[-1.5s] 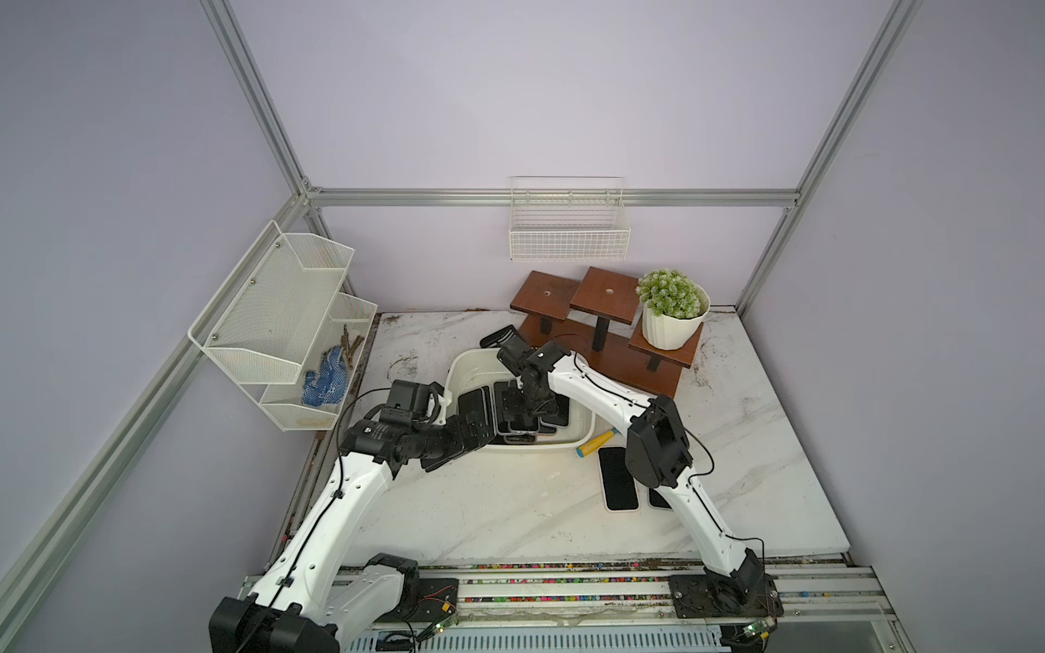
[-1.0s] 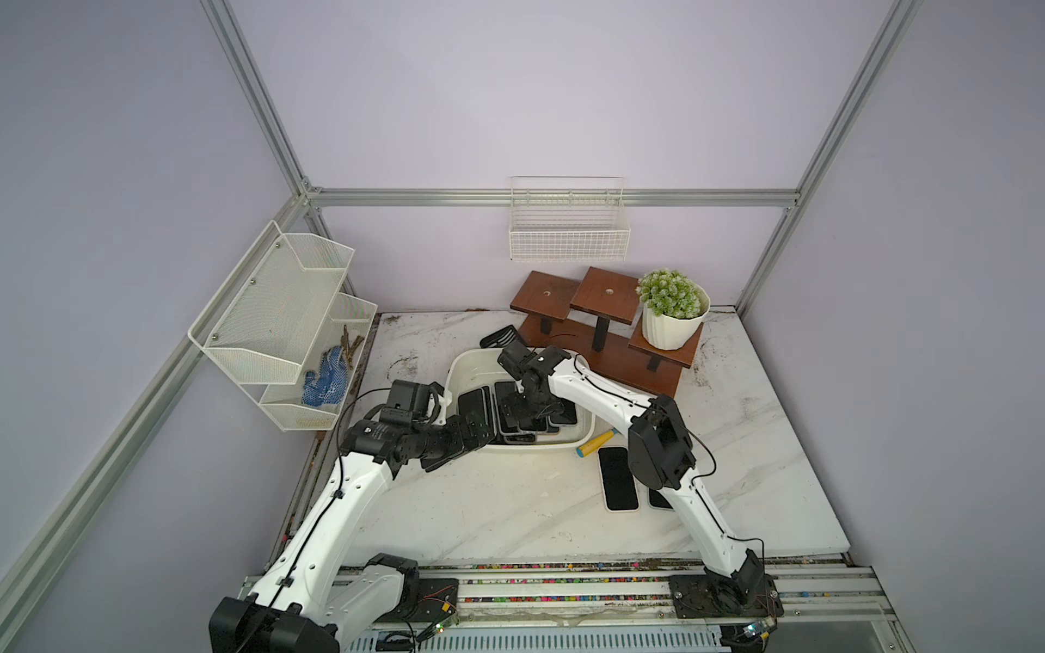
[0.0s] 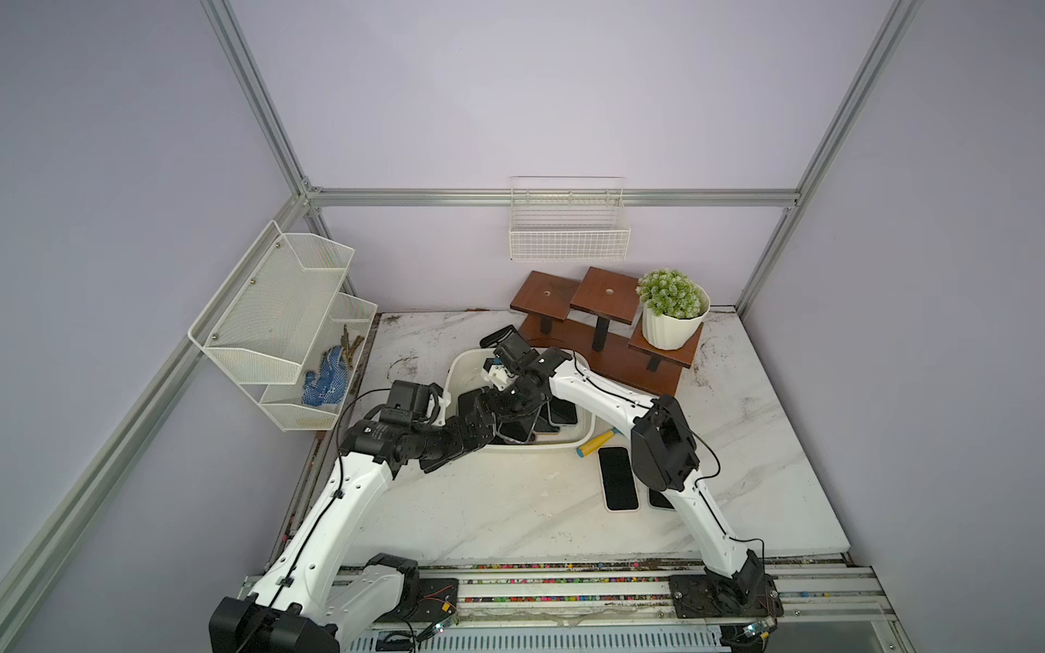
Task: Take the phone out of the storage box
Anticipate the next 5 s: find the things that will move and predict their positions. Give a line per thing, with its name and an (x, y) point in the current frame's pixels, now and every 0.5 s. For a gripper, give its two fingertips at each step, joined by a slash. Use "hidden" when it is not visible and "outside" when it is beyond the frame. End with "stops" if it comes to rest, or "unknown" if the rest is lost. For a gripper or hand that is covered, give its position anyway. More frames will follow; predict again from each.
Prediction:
robot's right gripper: (471, 426)/(500, 422) (503, 412)/(541, 413) (508, 412)/(545, 420) (506, 413)/(542, 425) (510, 413)/(541, 422) (513, 410)/(542, 417) (510, 388)/(545, 393) (513, 408)/(549, 409) (513, 406)/(548, 405) (511, 408)/(544, 406) (516, 422)/(546, 418)

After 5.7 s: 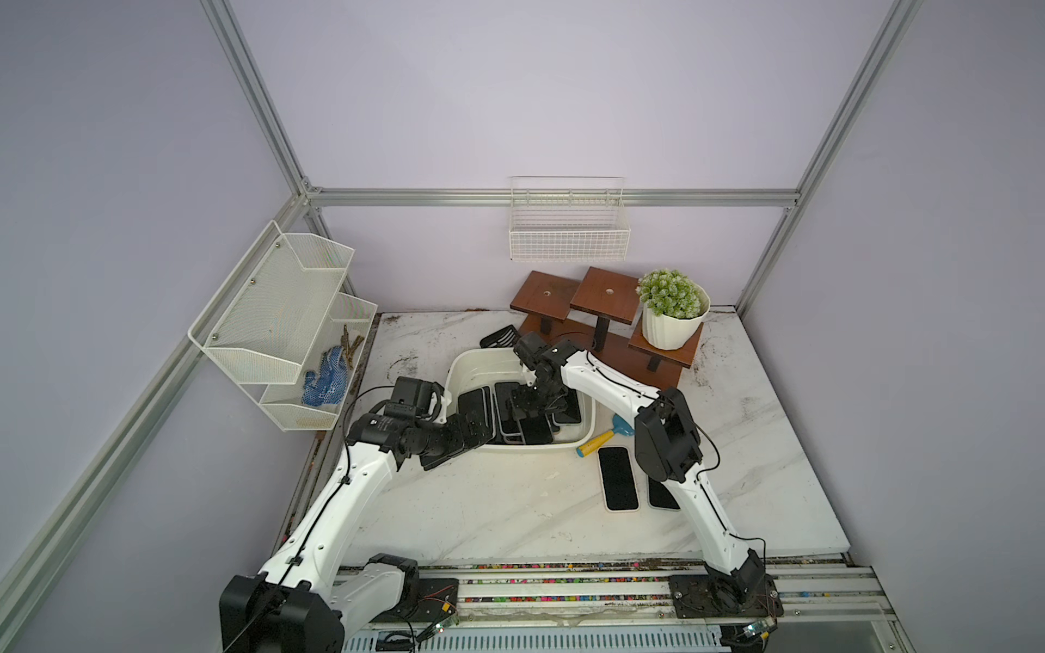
black smartphone: (534, 418) (548, 419) (561, 421) (577, 455) (587, 497) (577, 489) (579, 492) (582, 502) (585, 515) (587, 509) (589, 500)
robot's right gripper: (514, 418)/(542, 413) (503, 395)/(532, 391) (517, 385)/(547, 382) (582, 477)/(616, 474) (570, 493)/(604, 491) (560, 483)/(593, 482) (561, 490)/(595, 488) (564, 492)/(598, 490) (566, 516)/(601, 510) (570, 499)/(604, 495) (570, 477)/(612, 474)

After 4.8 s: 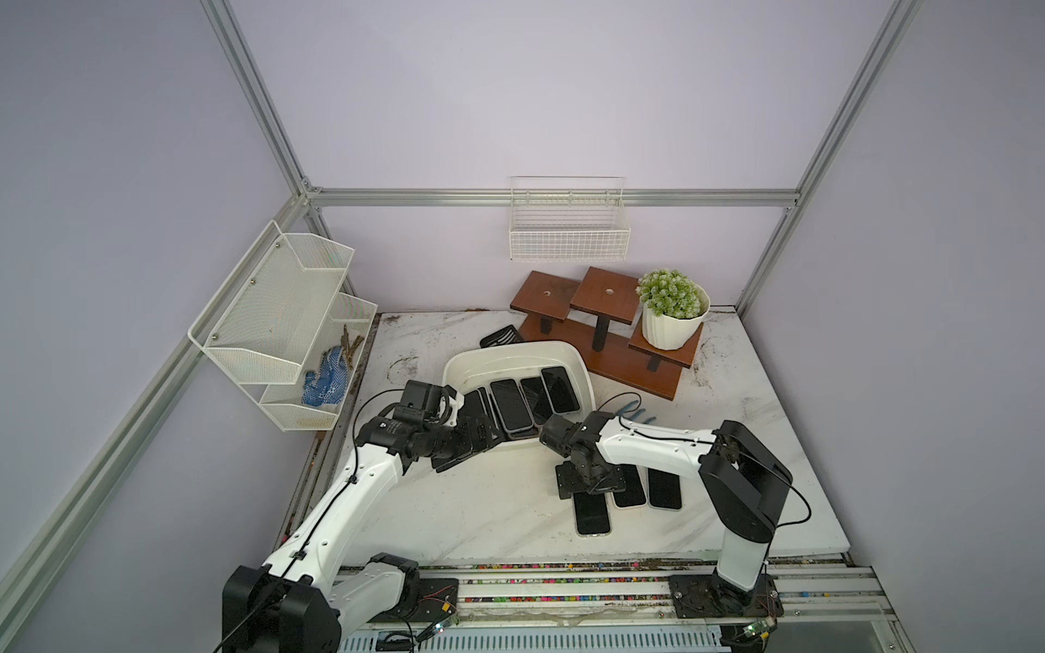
robot's left gripper: (469, 455)/(503, 438) (467, 441)/(500, 424) (460, 440)/(493, 419) (469, 428)/(497, 406) (485, 396)/(506, 382) (489, 403)/(508, 391) (493, 402)/(511, 389) (501, 402)/(520, 392) (512, 396)/(520, 391) (516, 393)/(522, 389) (509, 390)/(514, 387)
robot's right gripper: (571, 492)/(610, 487) (549, 431)/(593, 429) (498, 414)/(535, 409) (506, 417)/(538, 414) (551, 394)/(579, 394) (561, 399)/(586, 400) (566, 401)/(589, 403) (576, 402)/(599, 405) stops

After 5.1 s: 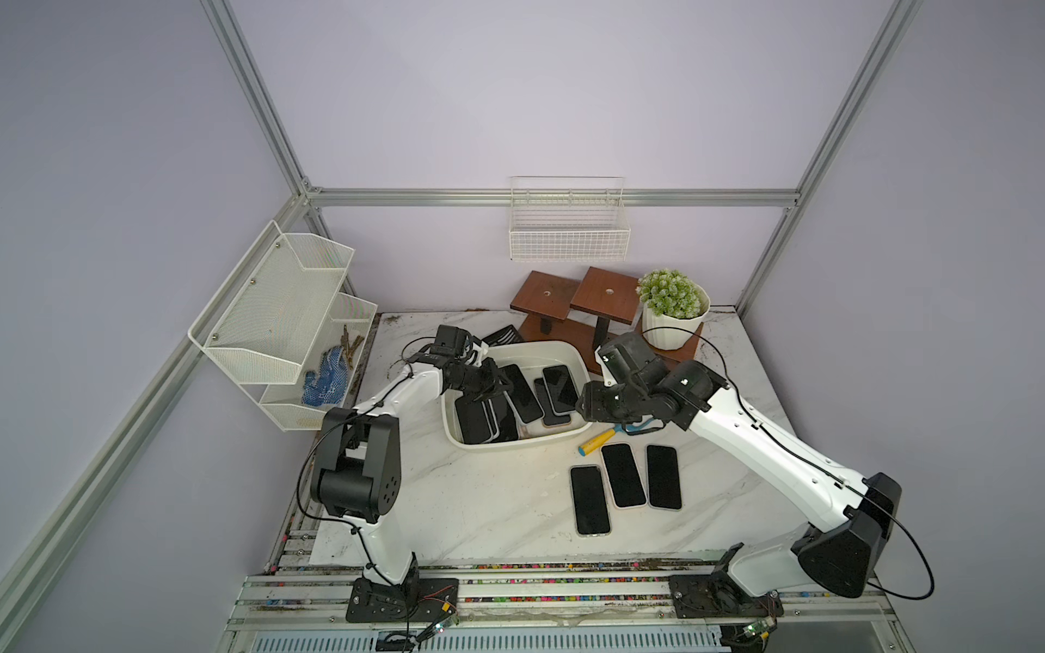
silver-edged black smartphone: (521, 393) (514, 394) (521, 435) (531, 478) (542, 492) (553, 497) (564, 502) (560, 503) stops
robot's left gripper: (508, 388)/(513, 385) (502, 380)/(503, 378) (507, 421)/(509, 420) (519, 468)/(521, 466) (531, 490)/(533, 489) (551, 490)/(553, 490) (557, 489)/(560, 488) (548, 491)/(550, 490) (549, 490)/(551, 489) (545, 490)/(547, 490) (538, 489)/(551, 488)
robot's right gripper: (577, 406)/(598, 408) (571, 404)/(590, 406) (576, 400)/(595, 402) (582, 407)/(600, 409) (590, 412)/(608, 414) (605, 408)/(623, 410) (615, 411)/(633, 414) (616, 415)/(635, 417) (613, 414)/(638, 417) stops

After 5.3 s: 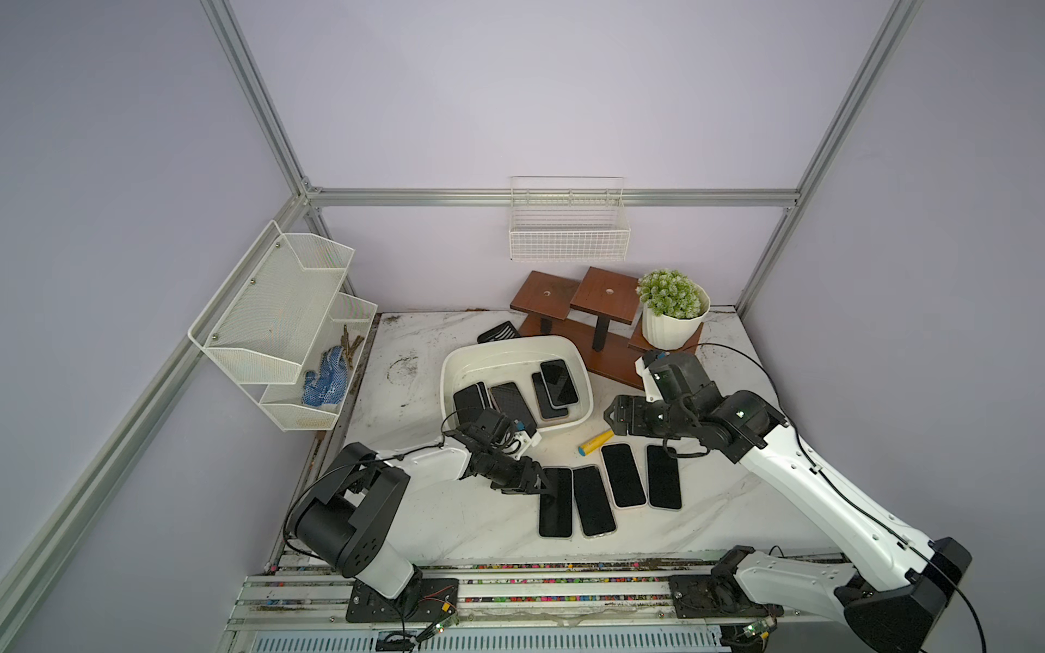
robot's left gripper: (534, 489)/(550, 488) (530, 481)/(551, 477) (572, 488)/(597, 486) (575, 487)/(602, 487) (537, 486)/(568, 487) (534, 441)/(569, 442) (451, 439)/(492, 424) (439, 443)/(473, 430) stops
robot's right gripper: (606, 414)/(641, 418) (598, 414)/(632, 418) (597, 413)/(631, 416) (601, 410)/(635, 414) (600, 411)/(635, 414) (588, 406)/(620, 409) (544, 388)/(574, 390) (514, 407)/(541, 403) (492, 416)/(524, 409) stops

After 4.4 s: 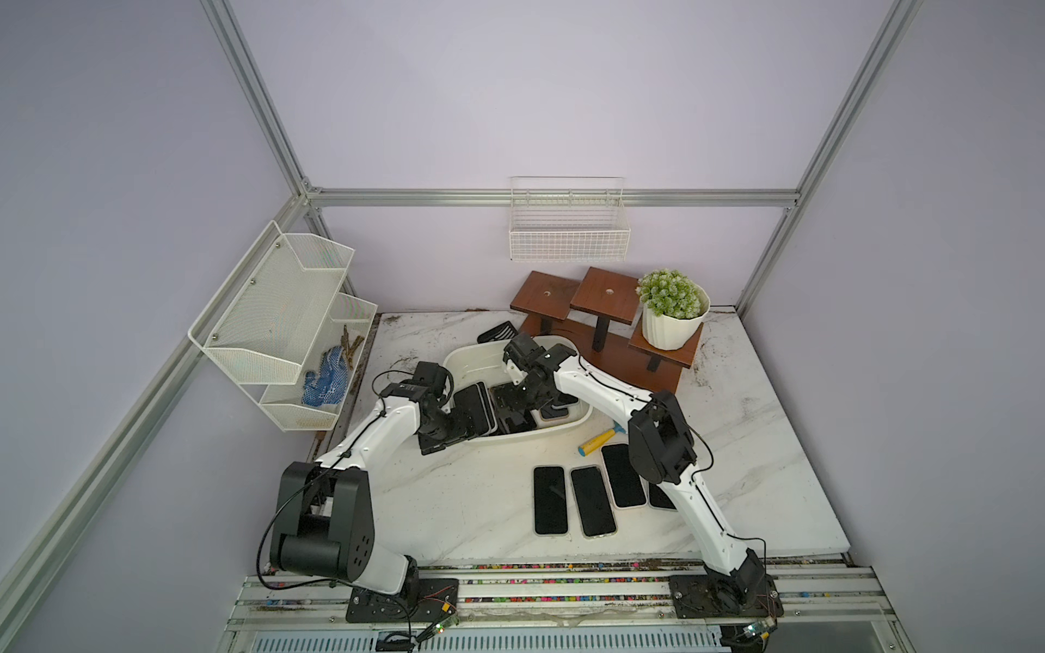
robot's right gripper: (496, 414)/(528, 406) (495, 413)/(526, 404) (496, 413)/(523, 403) (496, 415)/(521, 403) (495, 412)/(521, 401) (488, 377)/(515, 371) (497, 403)/(528, 391) (496, 411)/(526, 396) (493, 415)/(522, 399) (506, 427)/(534, 409) (502, 423)/(529, 406)

